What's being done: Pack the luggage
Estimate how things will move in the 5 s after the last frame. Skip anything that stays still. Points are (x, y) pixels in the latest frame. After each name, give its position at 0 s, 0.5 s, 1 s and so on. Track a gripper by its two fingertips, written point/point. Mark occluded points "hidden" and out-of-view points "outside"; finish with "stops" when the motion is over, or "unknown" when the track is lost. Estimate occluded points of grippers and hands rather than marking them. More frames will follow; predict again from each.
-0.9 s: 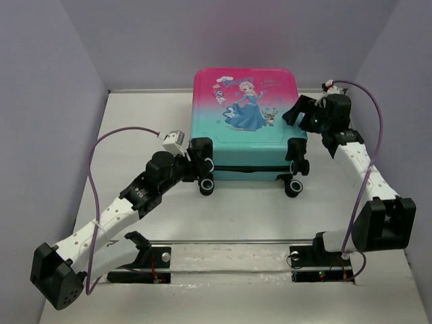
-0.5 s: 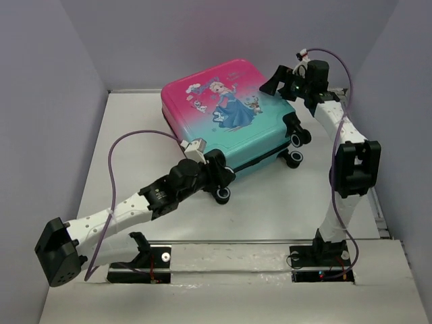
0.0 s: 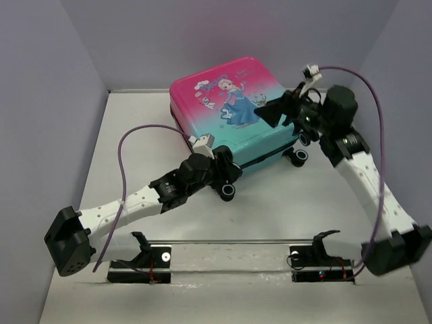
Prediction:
pink and teal suitcase: (237, 122) (244, 119) (245, 118) (247, 117) (247, 115) (248, 110) (250, 111) stops
robot's left gripper: (229, 172)/(242, 171) (232, 168)/(246, 166) (235, 166)/(247, 164) (234, 164)/(246, 161) (233, 162)/(246, 159) (227, 153)/(241, 149) (232, 157)/(244, 153) (228, 142)/(240, 138) (216, 159)/(229, 157) (207, 187)/(216, 186) (219, 171)/(230, 172)
robot's right gripper: (257, 107)/(269, 102) (250, 174)/(250, 174) (224, 187)/(232, 182) (224, 173)/(231, 170) (225, 170)/(225, 170) (207, 164)/(207, 164) (200, 186)/(212, 185) (228, 175)/(244, 173) (224, 159)/(243, 157) (224, 160)/(238, 157) (229, 162)/(241, 157)

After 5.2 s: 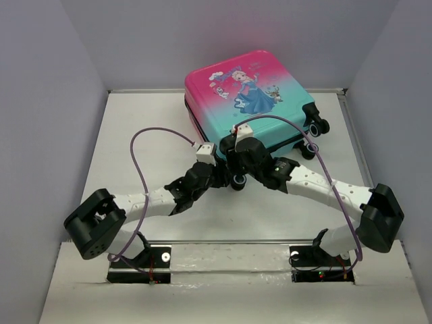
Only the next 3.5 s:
pink and teal suitcase: (252, 113) (252, 113) (252, 113) (250, 116) (245, 120) (240, 122) (234, 125) (231, 126)
robot's left gripper: (221, 170)/(232, 171) (226, 168)/(231, 168) (231, 167)/(231, 167) (211, 164)/(211, 164) (201, 160)/(203, 159) (134, 119)/(155, 113) (136, 139)/(158, 137) (140, 140)/(162, 142)
robot's right gripper: (229, 162)/(241, 157) (230, 162)/(241, 158) (230, 163)/(242, 159) (233, 171)/(244, 165) (226, 175)/(236, 169) (195, 182)/(208, 175) (201, 175)/(224, 160) (282, 149)/(304, 141)

